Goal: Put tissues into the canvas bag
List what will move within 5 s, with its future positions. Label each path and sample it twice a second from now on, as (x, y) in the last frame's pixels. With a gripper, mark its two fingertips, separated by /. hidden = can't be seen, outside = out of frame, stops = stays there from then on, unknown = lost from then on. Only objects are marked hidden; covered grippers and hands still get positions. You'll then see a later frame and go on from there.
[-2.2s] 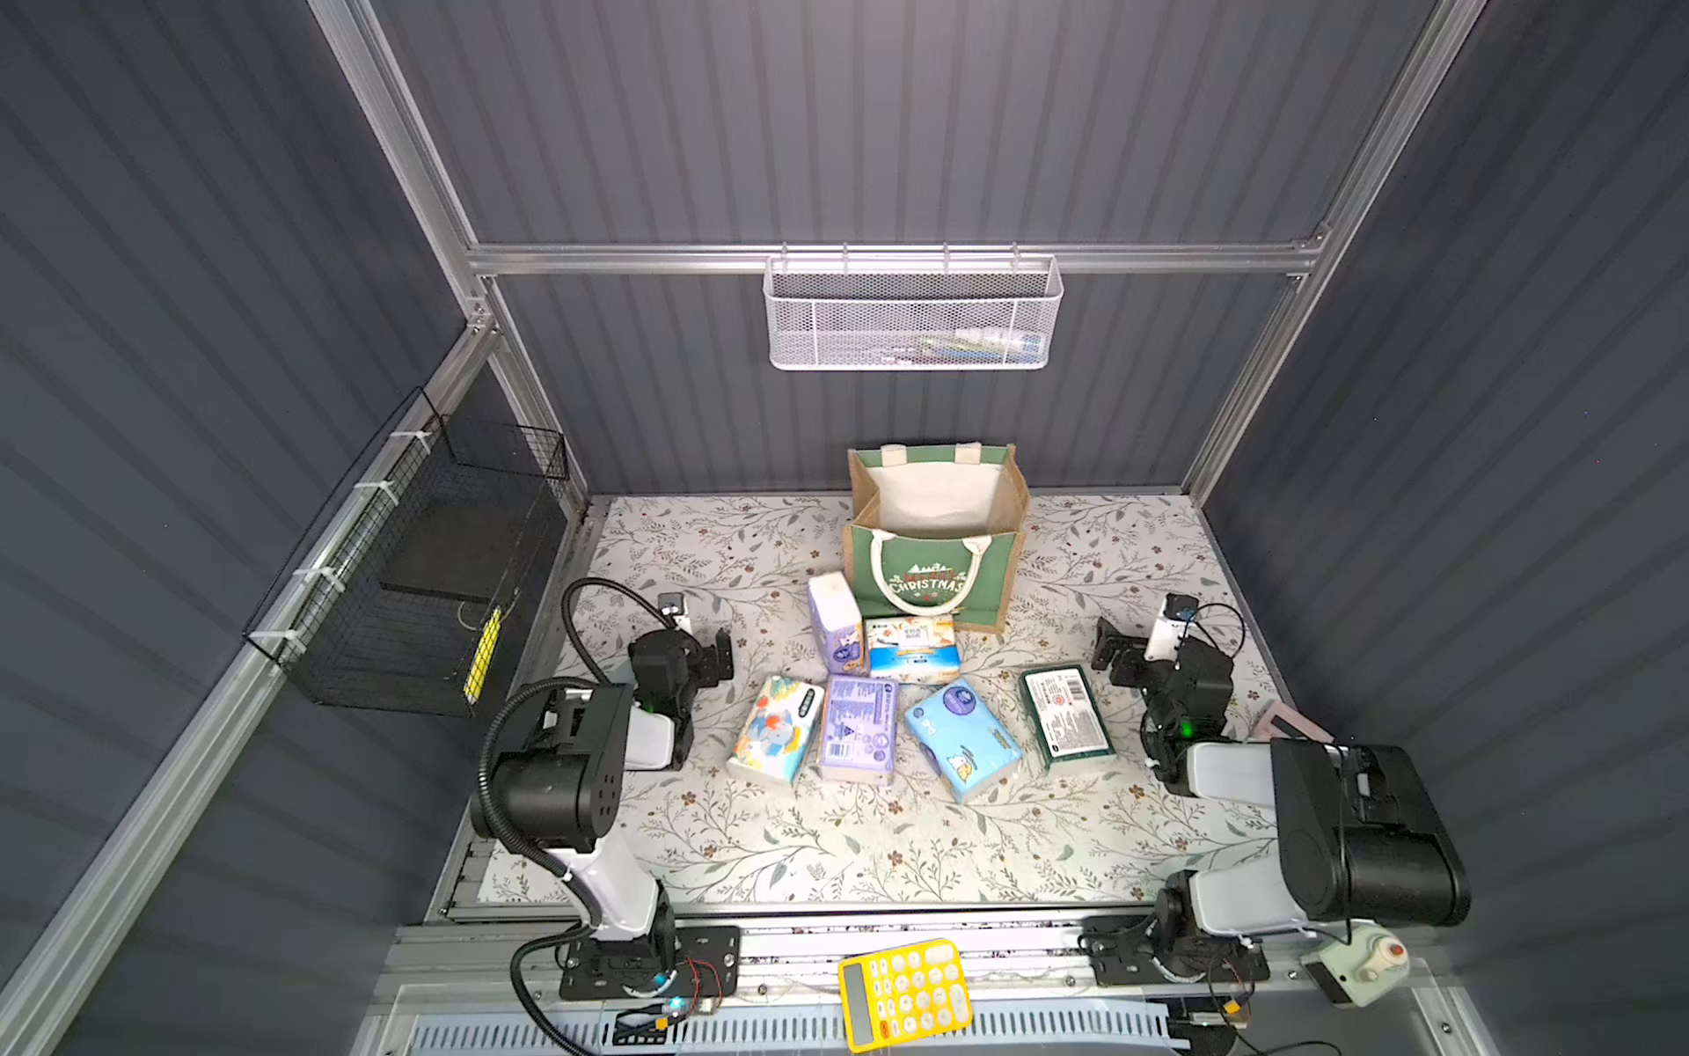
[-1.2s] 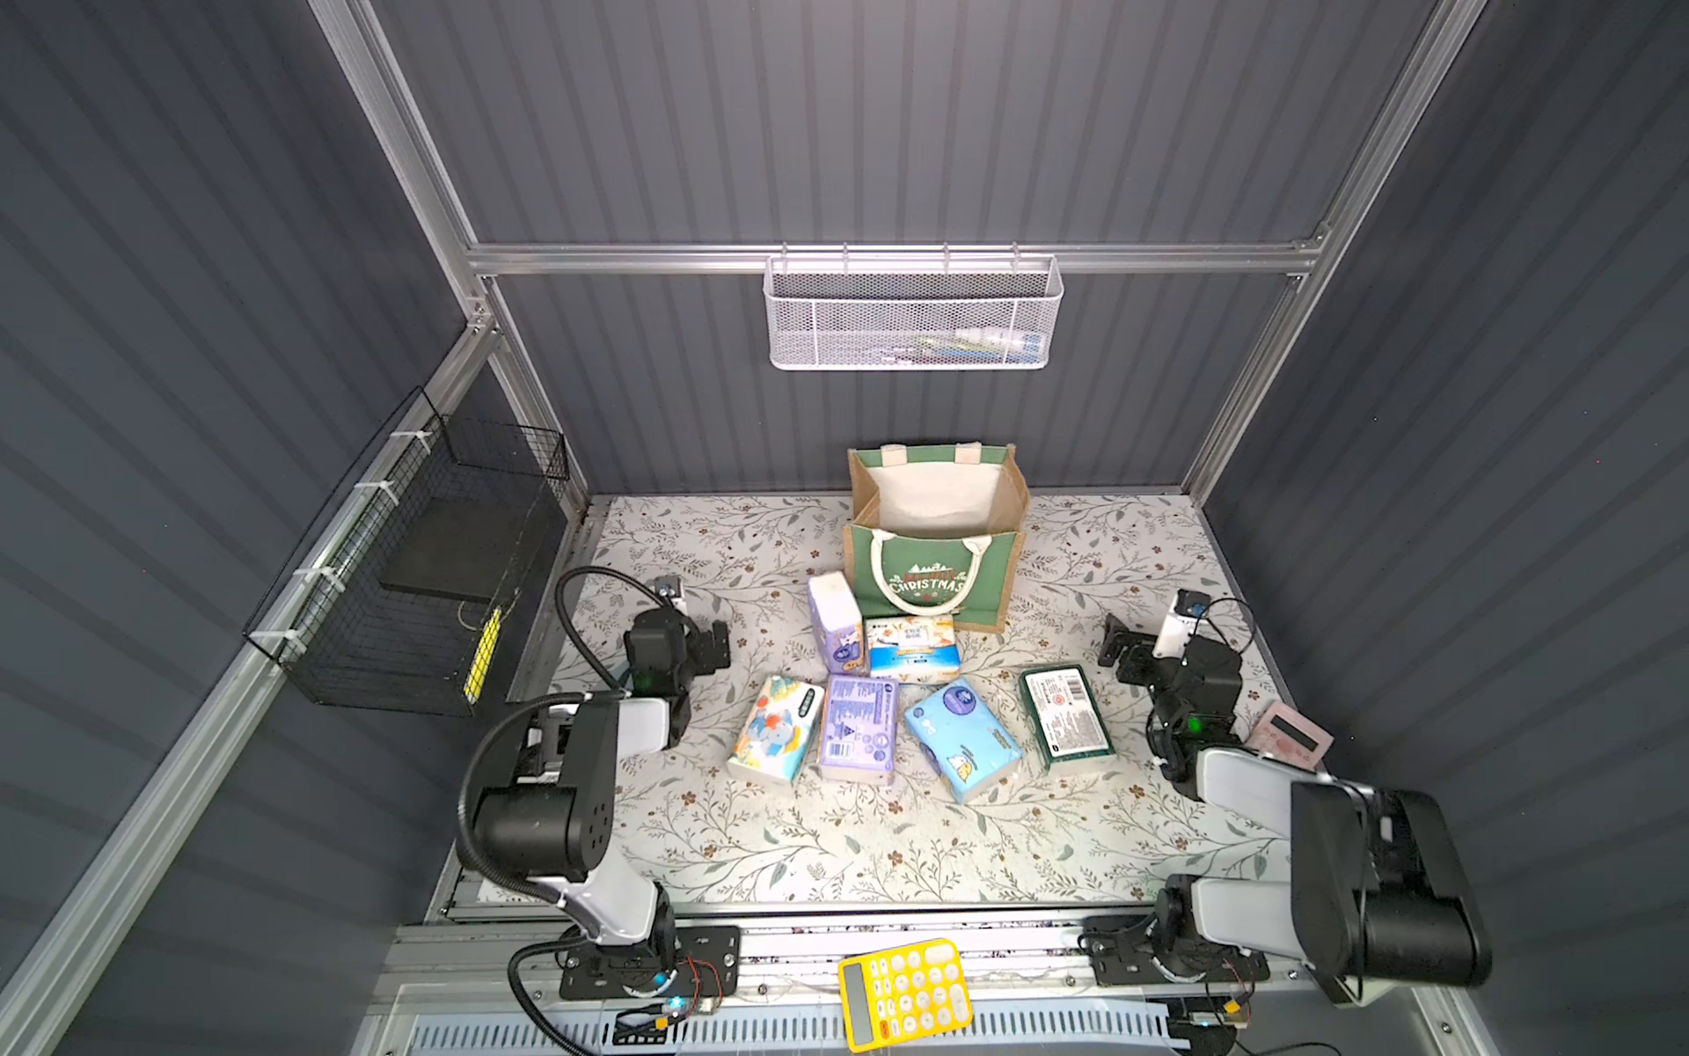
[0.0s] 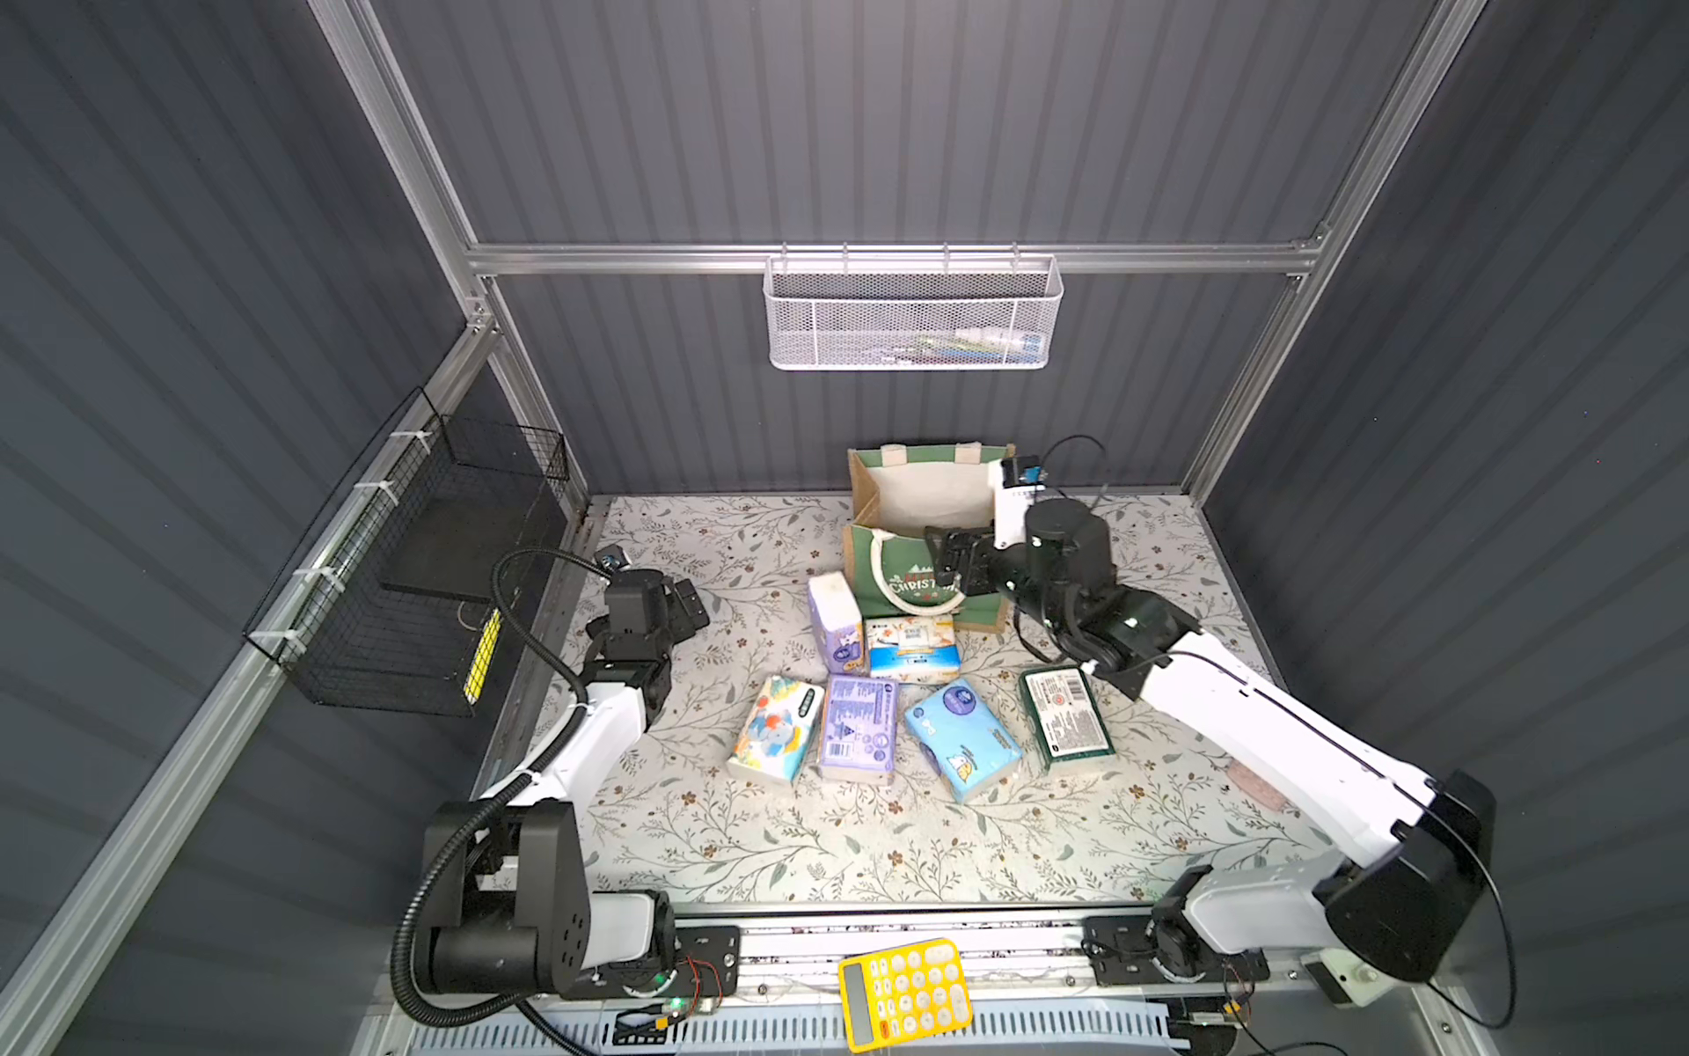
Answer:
white and lavender tissue pack: (834, 620) (834, 620) (834, 620) (834, 620) (828, 623) (818, 622) (839, 597) (860, 572) (889, 524) (888, 531) (877, 540)
robot's left gripper: (619, 618)/(682, 590) (607, 630)/(669, 599) (610, 639)/(672, 609) (613, 637)/(676, 607) (617, 637)/(680, 607) (636, 628)/(699, 604) (728, 552)/(778, 566) (786, 531)/(813, 561) (799, 531)/(826, 560) (827, 516)/(845, 549) (852, 526)/(862, 554)
robot's right gripper: (932, 529)/(992, 522) (816, 585)/(874, 566) (813, 633)/(867, 614) (805, 645)/(857, 627) (809, 630)/(848, 616) (808, 624)/(832, 612) (832, 560)/(853, 546) (871, 576)/(884, 561) (917, 520)/(930, 506) (907, 545)/(913, 531) (894, 541)/(898, 529)

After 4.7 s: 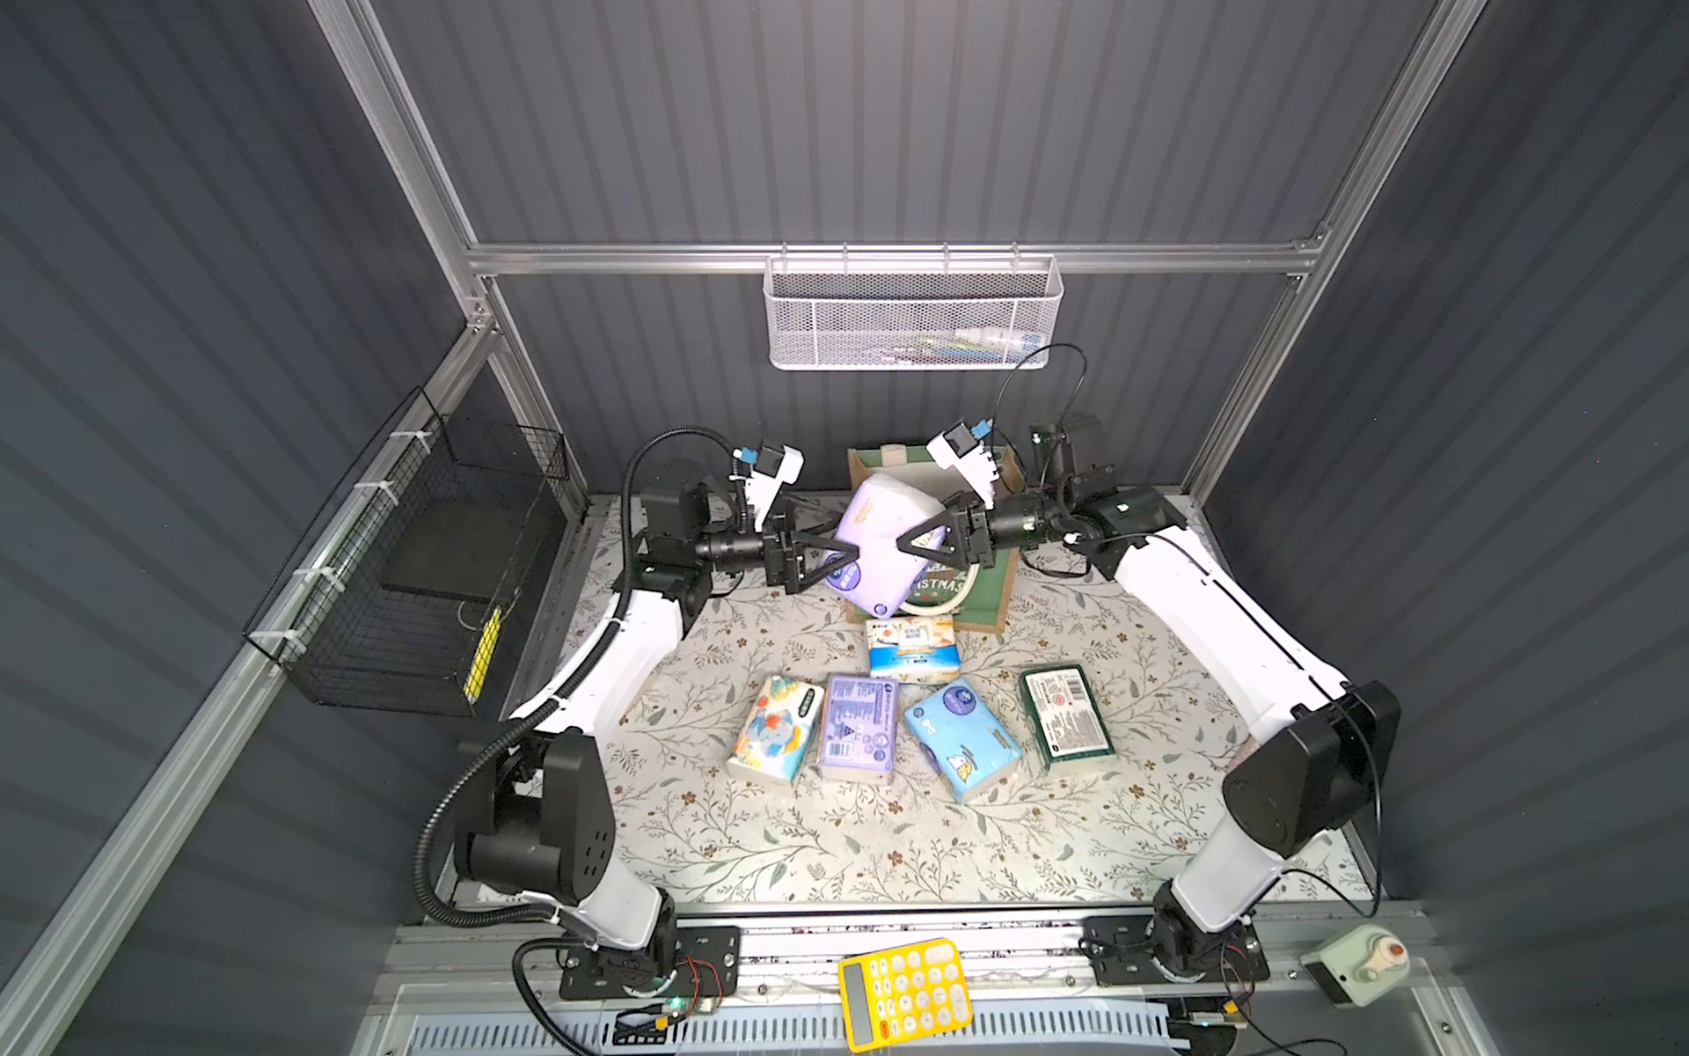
white and lavender tissue pack: (884, 544) (871, 536) (871, 525) (863, 488) (860, 474) (861, 473) (865, 475) (906, 465) (939, 465) (937, 477) (921, 496)
robot's left gripper: (844, 519)/(857, 552) (855, 524)/(861, 546) (859, 517)/(861, 528) (854, 479)/(855, 485) (846, 477)/(851, 482) (850, 473)/(856, 477) (855, 475)/(863, 478) (834, 491)/(872, 496) (813, 496)/(863, 495) (816, 505)/(871, 505) (838, 512)/(888, 517)
robot's right gripper: (903, 548)/(907, 535) (893, 540)/(896, 527) (891, 534)/(898, 514) (916, 507)/(930, 492) (884, 489)/(897, 483) (876, 481)/(885, 476) (879, 477)/(885, 475) (909, 470)/(916, 469) (950, 464)/(964, 469) (941, 474)/(956, 481) (922, 489)/(937, 499)

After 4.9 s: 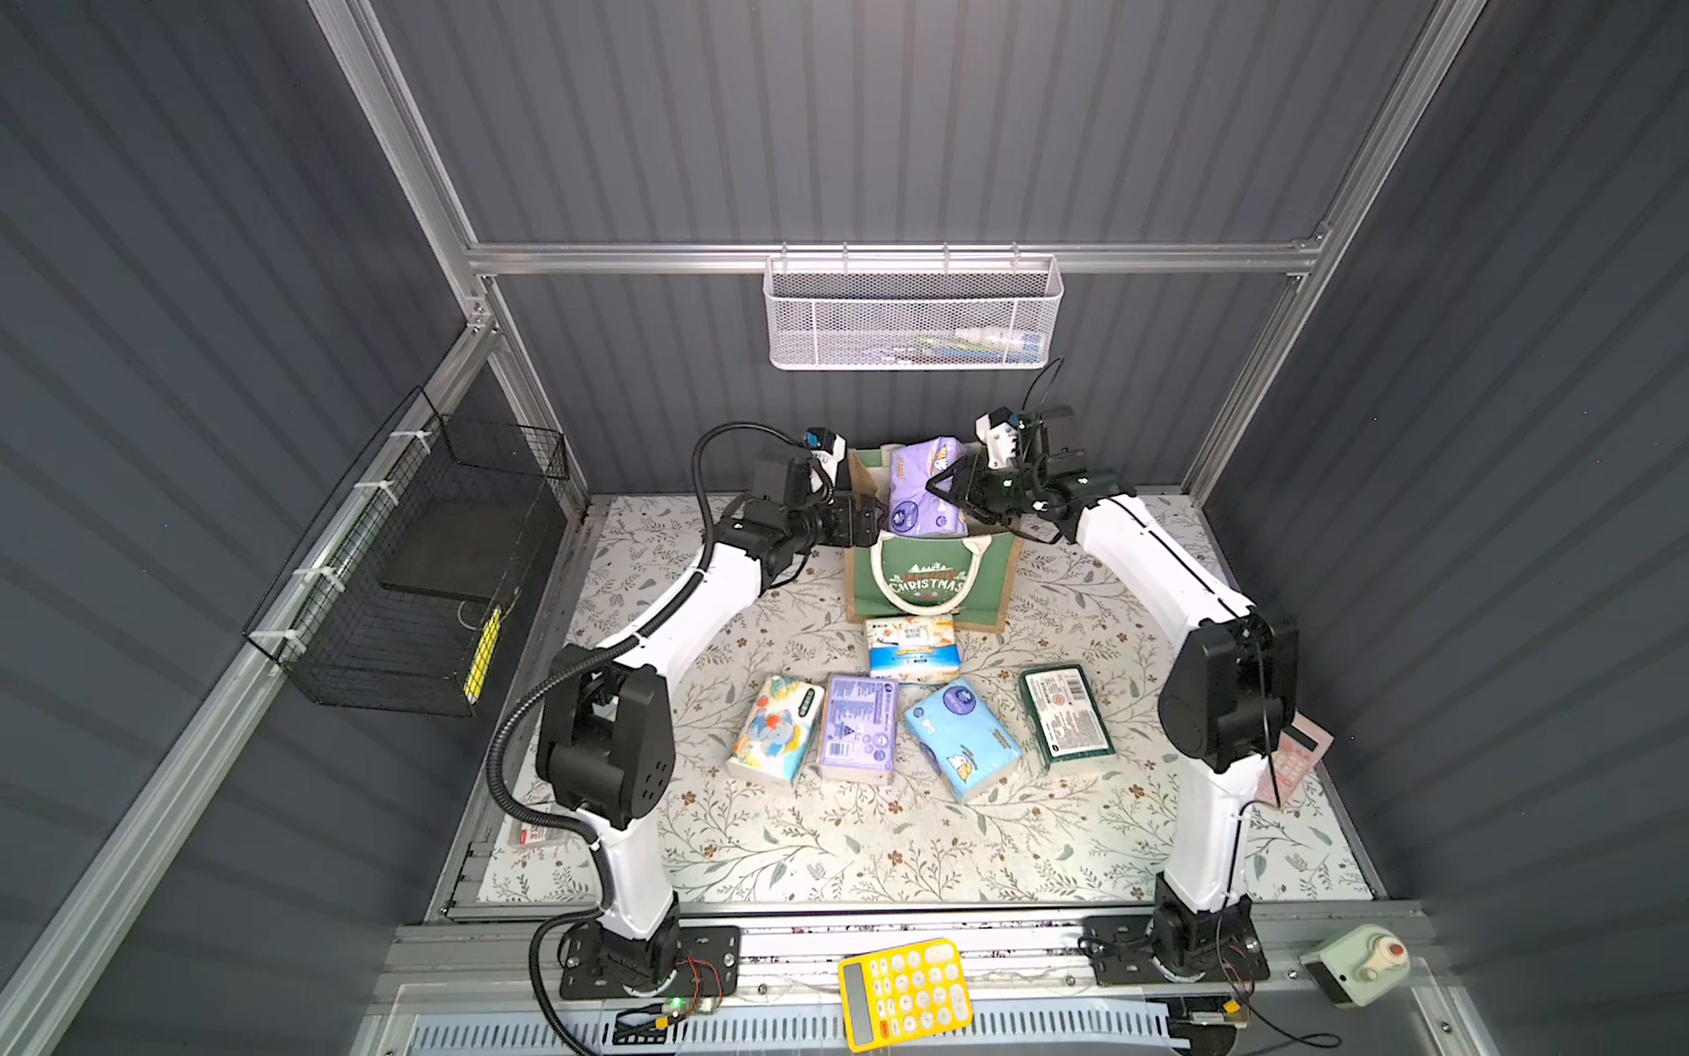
white and lavender tissue pack: (924, 491) (913, 510) (904, 524) (909, 539) (916, 551) (934, 539) (946, 537) hidden hidden (938, 551) (948, 555)
robot's left gripper: (835, 507)/(888, 511) (851, 513)/(883, 518) (869, 517)/(871, 518) (880, 515)/(881, 515) (901, 522)/(903, 522) (917, 517)/(918, 517) (933, 530)/(934, 530) (916, 520)/(917, 520) (902, 520)/(903, 520) (873, 517)/(877, 517) (863, 508)/(884, 508)
robot's right gripper: (930, 484)/(946, 493) (912, 507)/(928, 517) (903, 521)/(919, 531) (901, 534)/(917, 545) (893, 545)/(909, 555) (925, 526)/(942, 537) (926, 526)/(943, 538) (894, 544)/(913, 554) (892, 553)/(922, 566) (928, 542)/(973, 560) (942, 521)/(986, 546)

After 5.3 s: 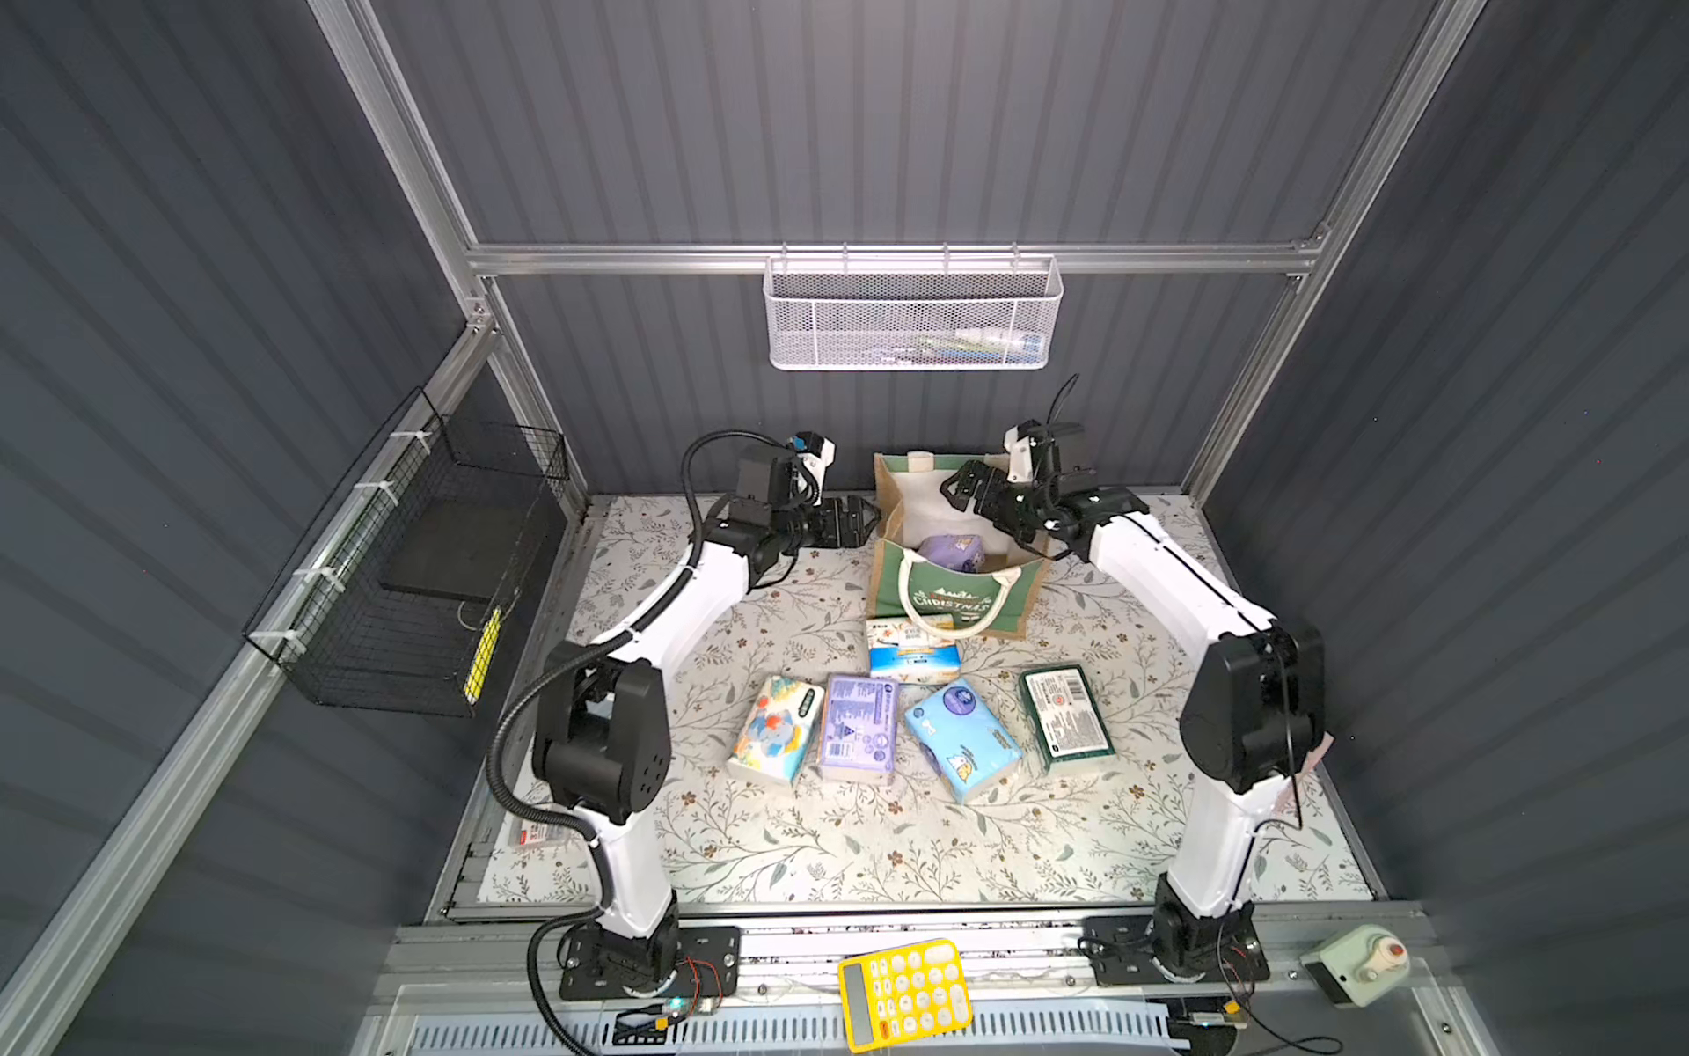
robot's left gripper: (832, 514)/(879, 514) (797, 554)/(858, 553) (882, 640)/(949, 646) (963, 700)/(1029, 711) (1021, 685)/(1087, 697) (1024, 699)/(1067, 703) (1045, 694)/(1083, 697) (1032, 694)/(1073, 698) (1028, 689)/(1070, 692) (1030, 691)/(1072, 695) (1034, 702)/(1075, 704)
robot's right gripper: (945, 486)/(989, 508) (982, 507)/(1032, 516) (1045, 619)/(1100, 627) (1084, 692)/(1123, 718) (1085, 705)/(1108, 724) (1085, 705)/(1099, 718) (1088, 698)/(1099, 711) (1095, 690)/(1110, 705) (1091, 695)/(1105, 712) stops

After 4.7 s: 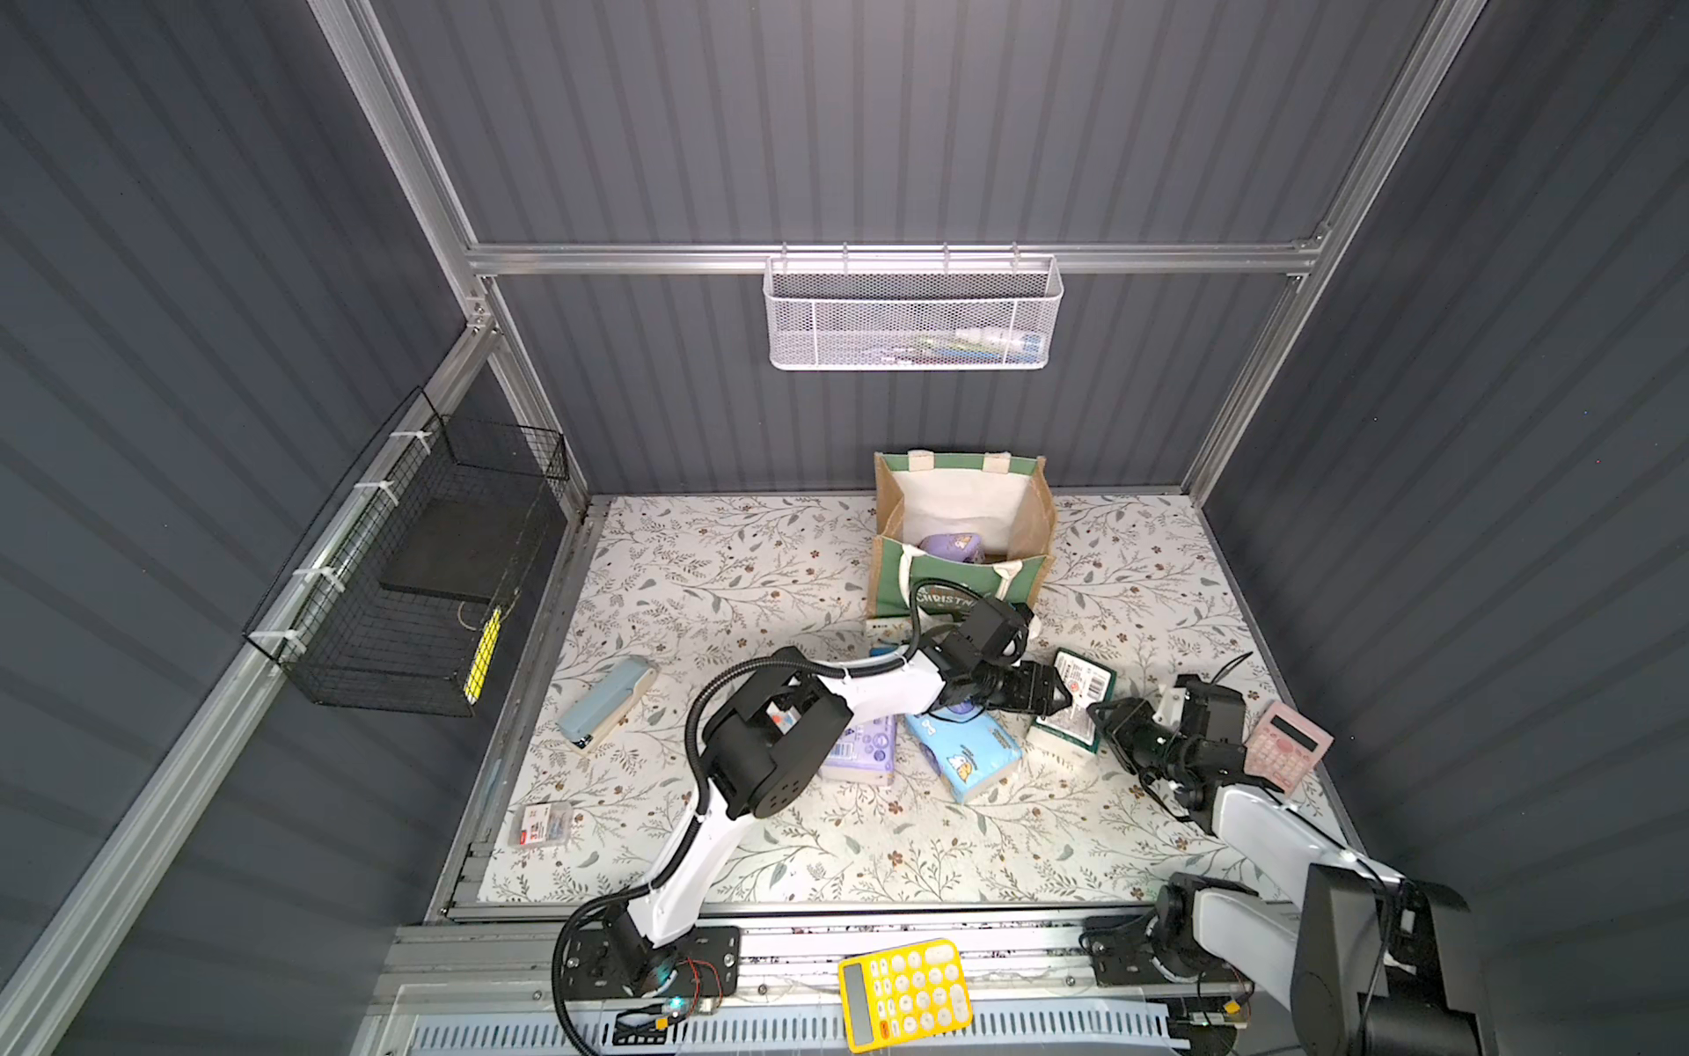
dark green and white tissue pack: (1072, 702) (1073, 702) (1076, 702) (1081, 702) (1088, 688) (1098, 657) (1097, 619) (1050, 554) (990, 478) (991, 491) (992, 504)
robot's left gripper: (1029, 697)/(1071, 700) (1040, 705)/(1080, 706) (1052, 706)/(1087, 703) (1063, 702)/(1083, 699) (1068, 704)/(1082, 702) (1081, 658)/(1095, 658) (1071, 621)/(1088, 623) (1025, 549)/(1041, 549) (969, 487)/(986, 487) (971, 505)/(987, 503) (972, 511)/(987, 510)
robot's right gripper: (1091, 705)/(1102, 720) (1093, 707)/(1102, 723) (1093, 708)/(1102, 724) (1095, 702)/(1106, 719) (1092, 690)/(1115, 719) (1114, 642)/(1151, 660) (1126, 596)/(1160, 609) (1116, 564)/(1149, 573) (1074, 517)/(1107, 528) (1045, 519)/(1072, 527) (1037, 530)/(1047, 532)

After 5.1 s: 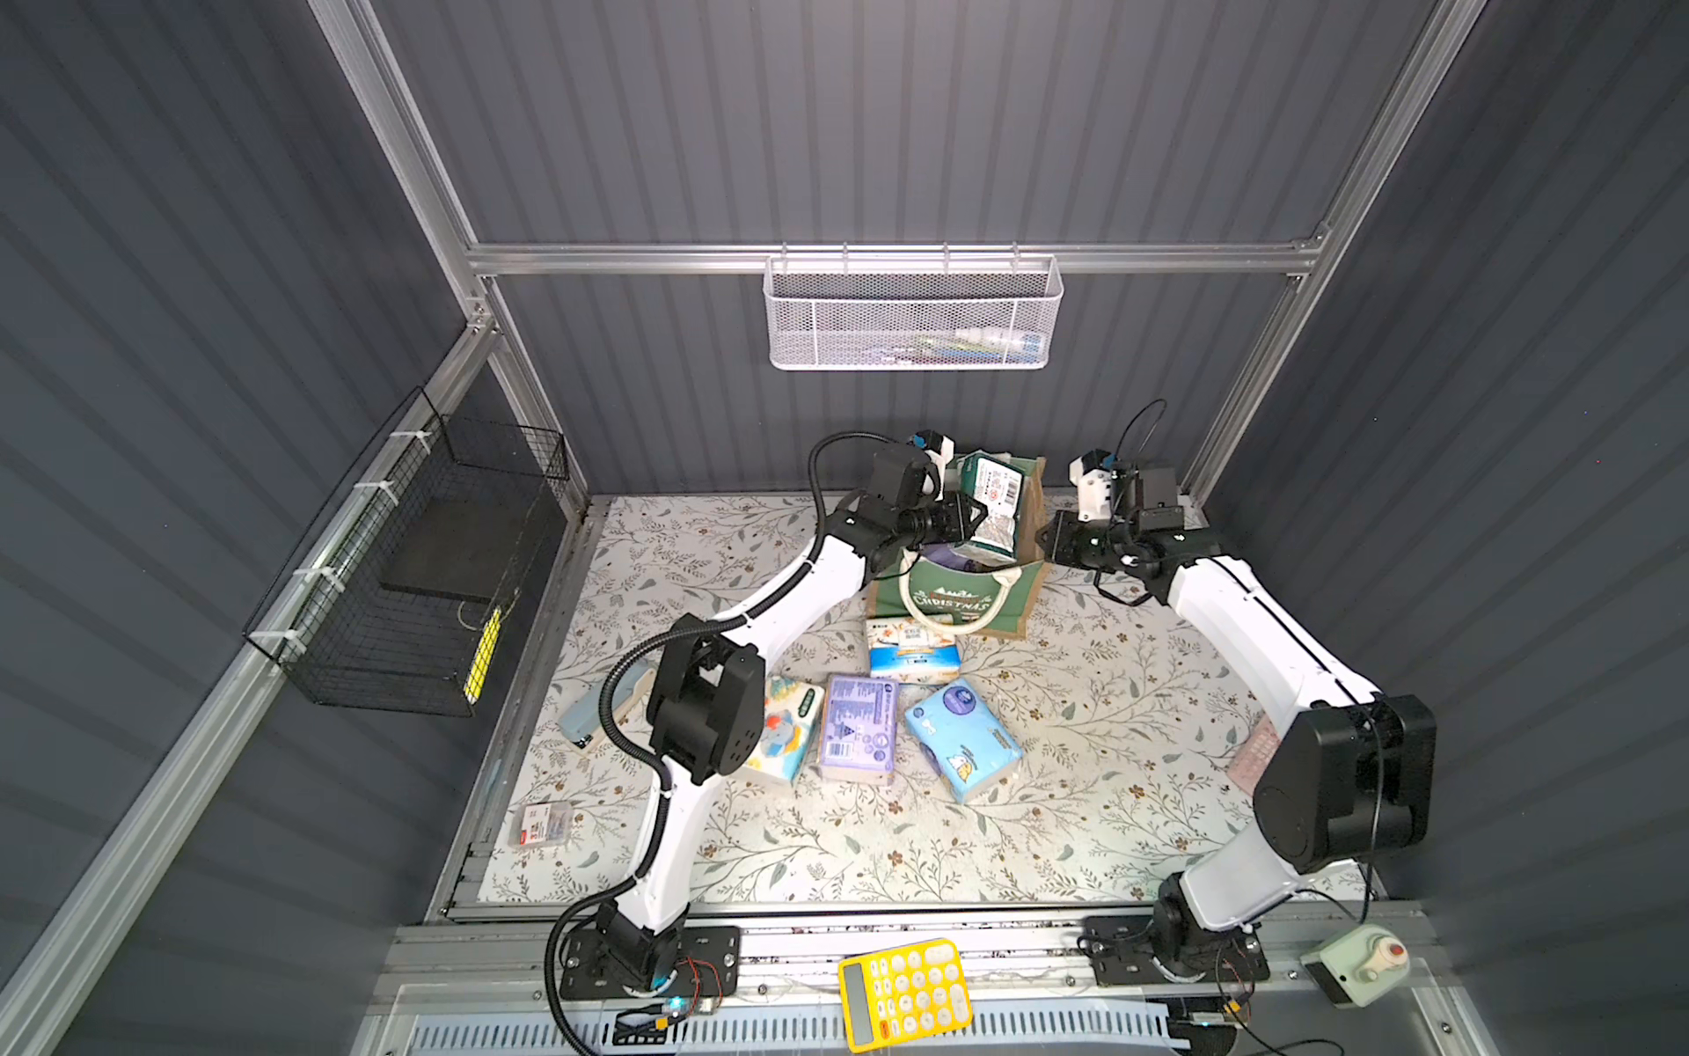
dark green and white tissue pack: (990, 504) (984, 521) (984, 535) (983, 531) (997, 533) (994, 557) (996, 564) (1004, 568) stops
green canvas Christmas bag: (958, 546) (956, 547) (966, 549) (972, 555) (976, 565) (981, 563) (988, 564) stops
robot's left gripper: (971, 512)/(986, 510) (969, 529)/(984, 527) (971, 539)/(991, 536) (964, 552)/(986, 550) (981, 509)/(1004, 507) (984, 552)/(1007, 551) (977, 560)/(1004, 559) (953, 567)/(998, 570) (946, 538)/(1004, 543) (957, 481)/(1023, 493) (907, 578)/(976, 589)
robot's right gripper: (1037, 533)/(1043, 534) (1031, 538)/(1032, 539) (1025, 540)/(1025, 540) (1018, 556)/(1018, 556) (1017, 563)/(1018, 563) (1014, 565)/(1014, 565) (1021, 567)/(1022, 567) (1054, 564)/(1055, 564) (1081, 552)/(1081, 552) (1078, 534)/(1102, 542) (1078, 604)/(1123, 613)

